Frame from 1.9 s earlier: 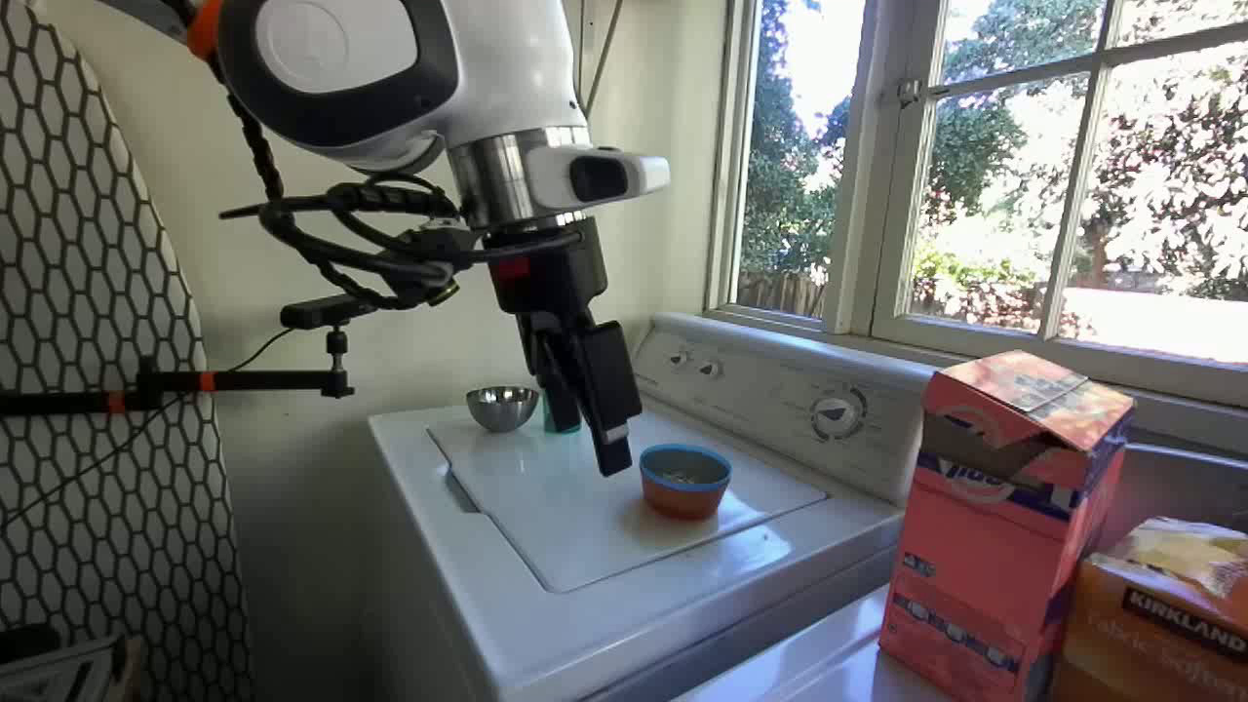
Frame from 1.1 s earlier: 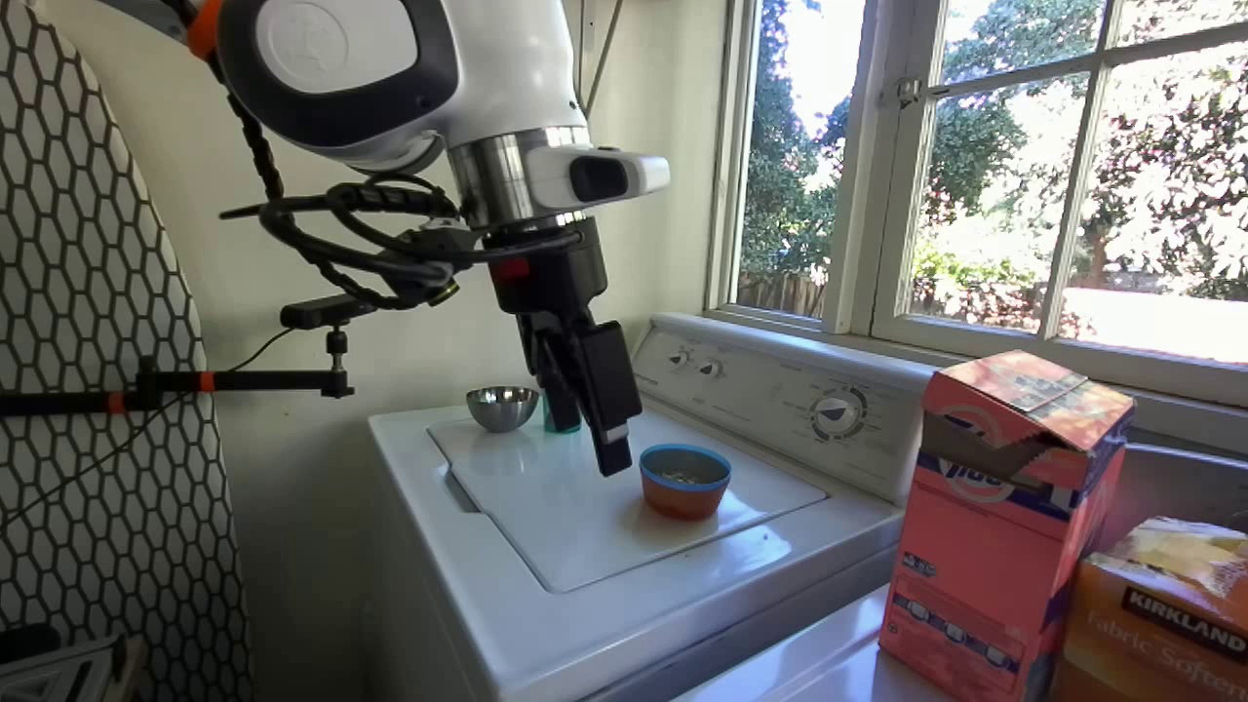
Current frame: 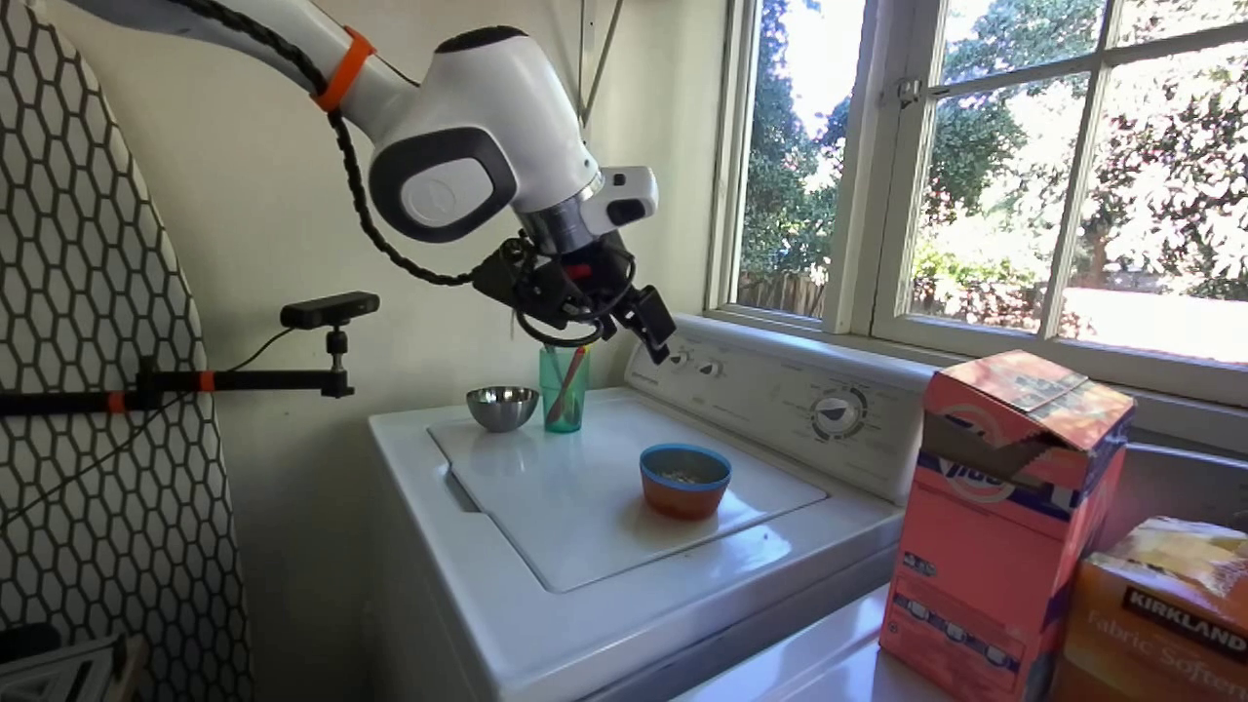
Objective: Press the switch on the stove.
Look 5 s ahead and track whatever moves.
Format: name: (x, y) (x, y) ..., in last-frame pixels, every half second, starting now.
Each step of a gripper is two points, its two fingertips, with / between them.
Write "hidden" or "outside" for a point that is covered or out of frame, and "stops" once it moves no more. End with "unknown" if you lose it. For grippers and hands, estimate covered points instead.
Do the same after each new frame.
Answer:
gripper: (661, 358)/(612, 338) (702, 332)/(651, 319) (712, 336)/(661, 324) (746, 348)/(695, 337) (788, 366)/(738, 354) (791, 362)/(743, 351) (777, 366)/(732, 355) (765, 381)/(747, 377) (760, 390)/(760, 390) stops

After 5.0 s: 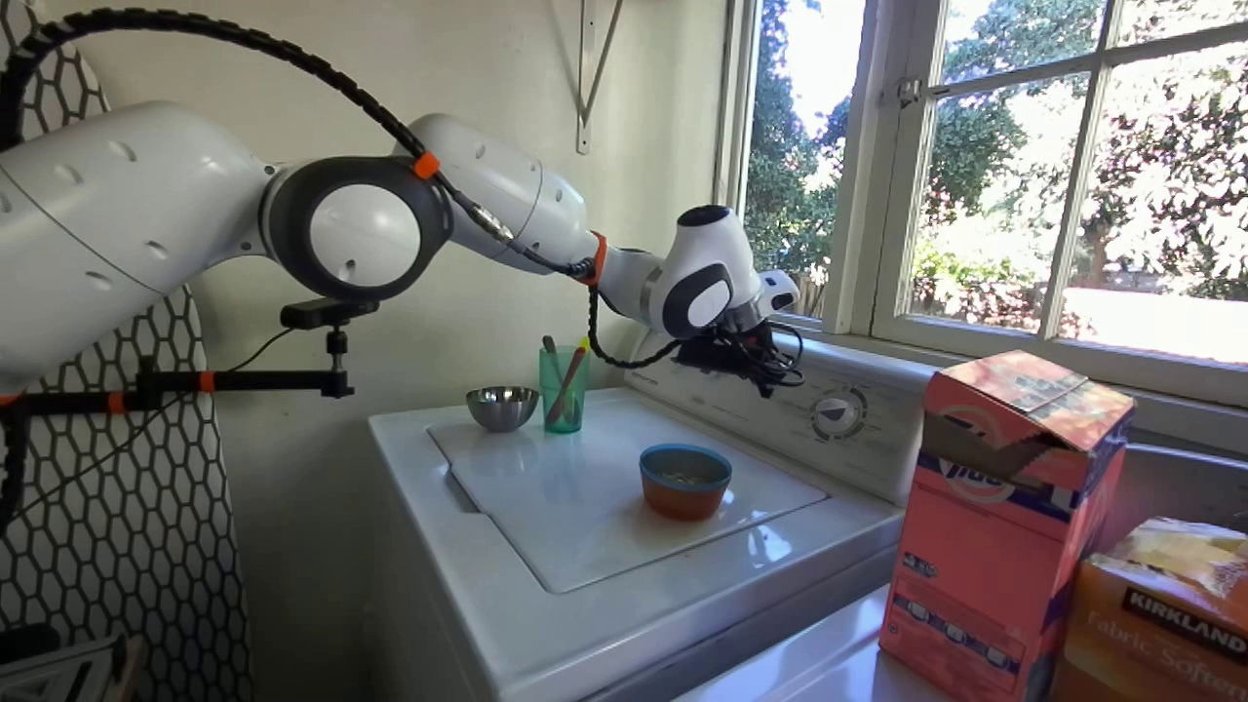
gripper: (768, 395)/(768, 395) (770, 399)/(769, 399) (772, 401)/(772, 401) (762, 402)/(762, 402) (743, 355)/(742, 355) (752, 361)/(752, 361) (759, 381)/(759, 381) (766, 389)/(756, 389) (758, 381)/(758, 381) stops

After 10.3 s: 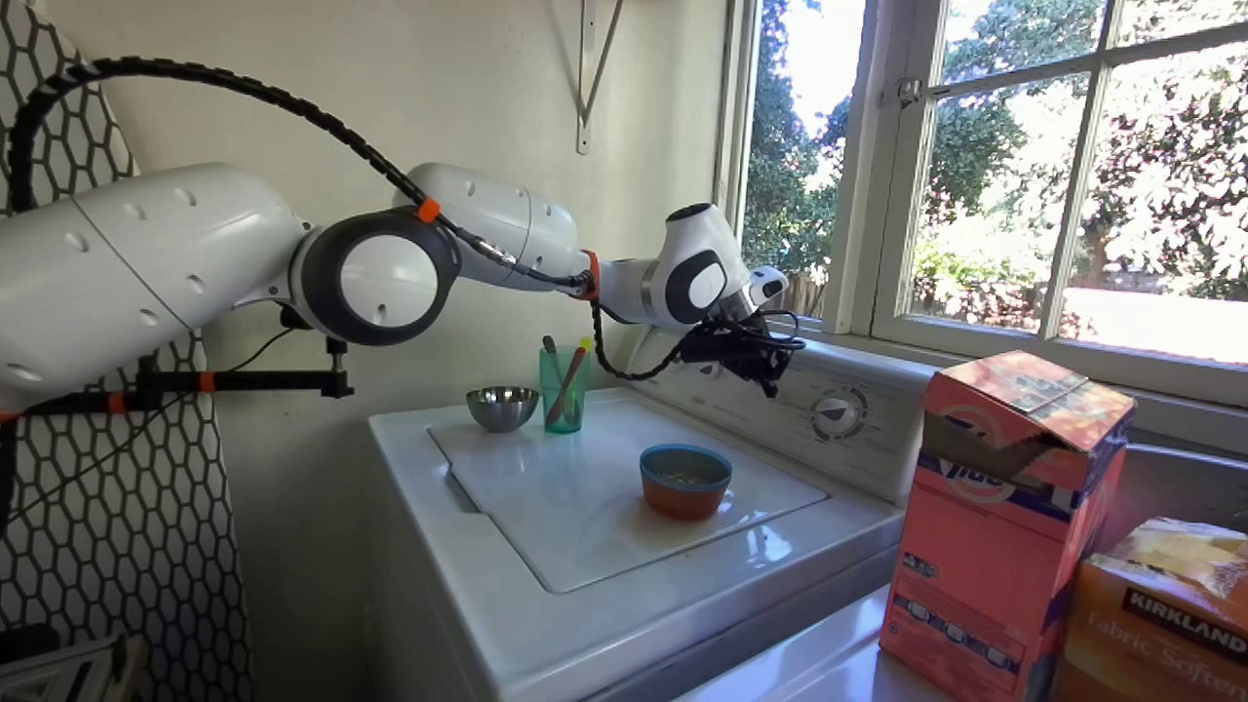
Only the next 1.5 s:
gripper: (774, 394)/(773, 394) (775, 396)/(774, 396) (762, 396)/(761, 396) (736, 363)/(736, 363)

